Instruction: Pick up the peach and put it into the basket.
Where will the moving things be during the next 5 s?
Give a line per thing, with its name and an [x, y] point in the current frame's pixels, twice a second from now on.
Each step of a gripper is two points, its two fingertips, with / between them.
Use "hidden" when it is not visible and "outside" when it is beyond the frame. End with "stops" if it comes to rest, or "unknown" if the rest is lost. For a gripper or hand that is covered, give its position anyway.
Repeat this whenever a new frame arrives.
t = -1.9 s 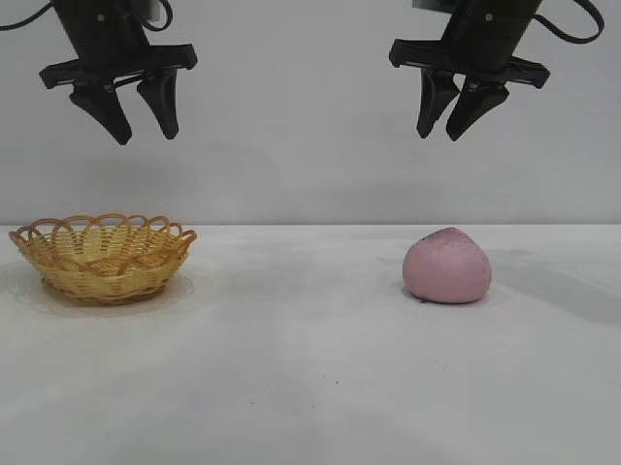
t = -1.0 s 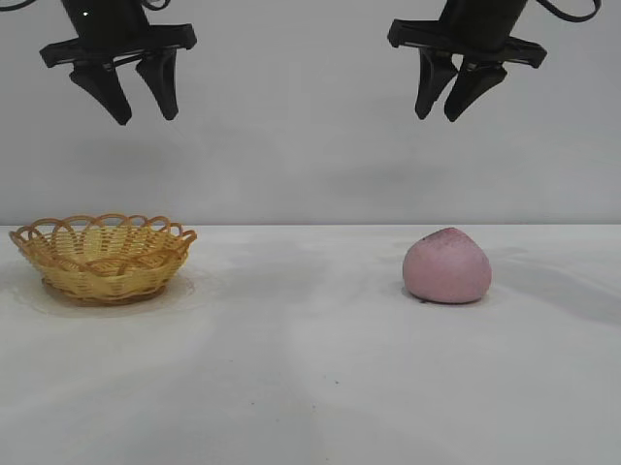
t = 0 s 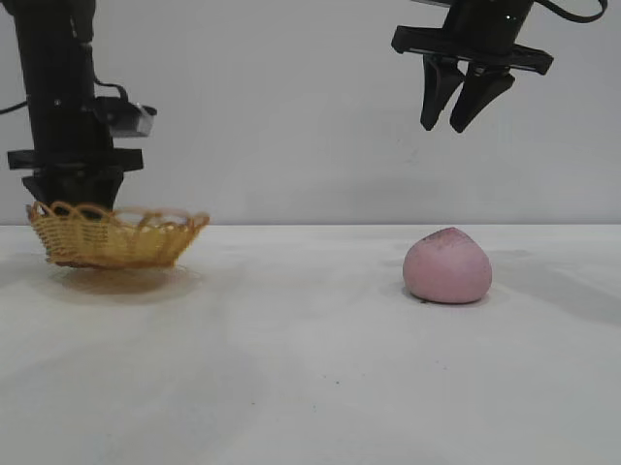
yellow wicker basket: [115, 237] [160, 238] [207, 256] [252, 274] [227, 277] stops
left gripper: [64, 221]/[91, 223] [86, 203]/[103, 204] [111, 236]/[137, 227] [132, 269]/[170, 249] [54, 195]/[95, 187] [33, 162]/[69, 166] [0, 37]/[17, 39] outside outside outside outside
right gripper: [428, 130]/[458, 132] [430, 131]/[461, 133] [430, 132]/[461, 134] [431, 133]/[462, 135] [432, 134]/[463, 136] [432, 134]/[463, 136] [431, 134]/[462, 136] [431, 135]/[462, 137] [431, 137]/[462, 140] [443, 154]/[475, 158] [425, 223]/[458, 227]

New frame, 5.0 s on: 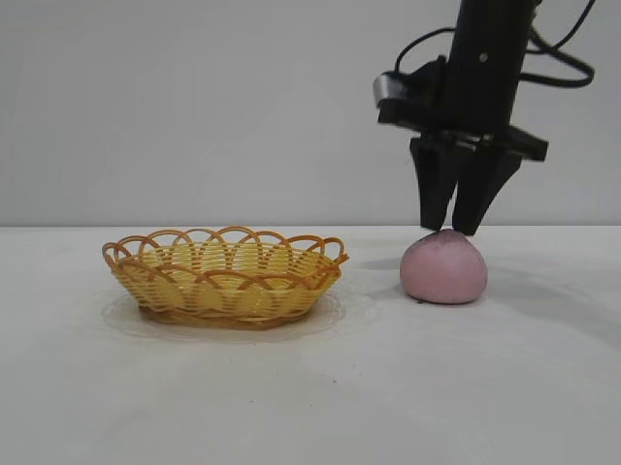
pink peach: [446, 267] [365, 180] [288, 198] [242, 255] [235, 263] stops
right gripper: [431, 230]/[464, 234] [363, 150]/[385, 146] [284, 172]/[302, 164] [246, 160]/[283, 161] outside outside outside outside outside outside outside

